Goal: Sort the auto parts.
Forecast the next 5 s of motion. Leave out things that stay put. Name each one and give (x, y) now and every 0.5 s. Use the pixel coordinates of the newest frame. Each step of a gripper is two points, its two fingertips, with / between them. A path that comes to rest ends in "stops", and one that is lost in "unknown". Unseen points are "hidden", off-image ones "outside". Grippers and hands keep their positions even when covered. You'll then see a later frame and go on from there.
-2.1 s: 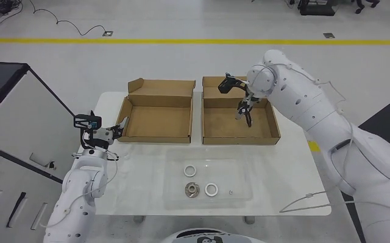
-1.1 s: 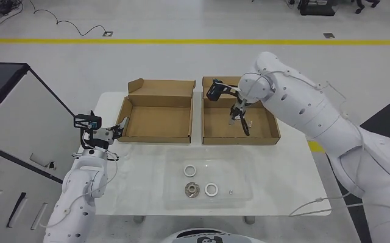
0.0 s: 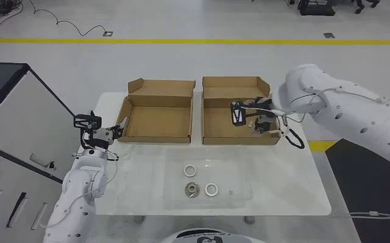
robot's right gripper: (254, 140)/(248, 103) (250, 148)/(235, 110) (245, 151)/(227, 115) (245, 151)/(226, 115) (234, 163)/(211, 126) (230, 166)/(206, 129) (230, 166)/(206, 129) (226, 168)/(208, 130) (225, 183)/(214, 142) (232, 192)/(225, 151) (233, 195)/(227, 154)

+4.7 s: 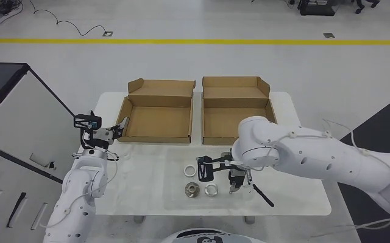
robot's right gripper: (234, 194)/(228, 153) (233, 193)/(227, 154) (234, 198)/(229, 159) (234, 195)/(231, 175) (234, 197)/(231, 178) (233, 198)/(231, 179) (233, 198)/(231, 182) (232, 197)/(231, 185) (232, 192)/(232, 192) (232, 187)/(232, 186) (229, 178)/(229, 178)

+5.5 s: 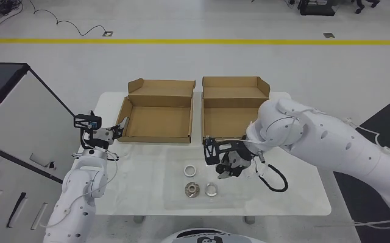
small silver bolt: (219, 176) (219, 170) (218, 160) (211, 157) (207, 155) (208, 151) (225, 145) (251, 143) (283, 135) (299, 120) (245, 109)
robot's right gripper: (220, 175)/(220, 175) (219, 168)/(219, 168) (220, 158)/(220, 158) (214, 156)/(213, 156) (207, 153)/(207, 153) (207, 153)/(207, 153) (223, 143)/(222, 142) (258, 142)/(256, 142) (265, 138)/(264, 137) (310, 126)/(308, 126) (236, 113)/(234, 113)

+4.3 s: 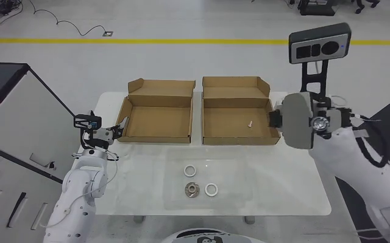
small silver bolt: (320, 124) (267, 113) (239, 108) (251, 112) (262, 115) (231, 116) (250, 124) (250, 124) (245, 116) (232, 100) (227, 90)
robot's right gripper: (314, 126)/(312, 126) (258, 118)/(257, 118) (251, 106)/(249, 106) (273, 114)/(272, 114) (259, 118)/(258, 118) (231, 118)/(230, 118) (248, 126)/(247, 126) (248, 126)/(247, 126) (248, 125)/(247, 125) (234, 96)/(233, 96) (225, 90)/(225, 90)

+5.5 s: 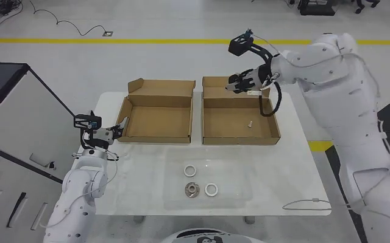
small silver bolt: (227, 87) hidden hidden hidden hidden hidden hidden hidden (236, 128) stops
robot's right gripper: (228, 88)/(229, 88) (234, 94)/(234, 94) (239, 108)/(239, 108) (240, 118)/(241, 118) (244, 125)/(244, 124) (240, 123)/(240, 123) (237, 126)/(238, 126) (236, 128)/(239, 126) (224, 128)/(245, 115) (216, 107)/(243, 96) (220, 100)/(241, 93)

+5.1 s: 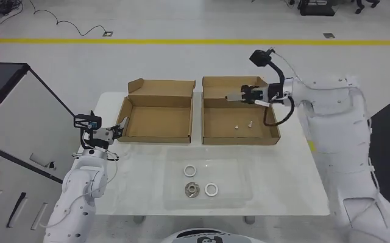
robot's left gripper: (90, 113)/(129, 118) (90, 113)/(129, 118) (90, 113)/(129, 118) (90, 113)/(129, 118) (94, 107)/(134, 118) (127, 105)/(161, 134) (165, 116)/(187, 154) (191, 128)/(205, 170) (204, 135)/(216, 179) stops
robot's right gripper: (225, 100)/(242, 94) (265, 100)/(262, 99) (302, 100)/(281, 101) stops

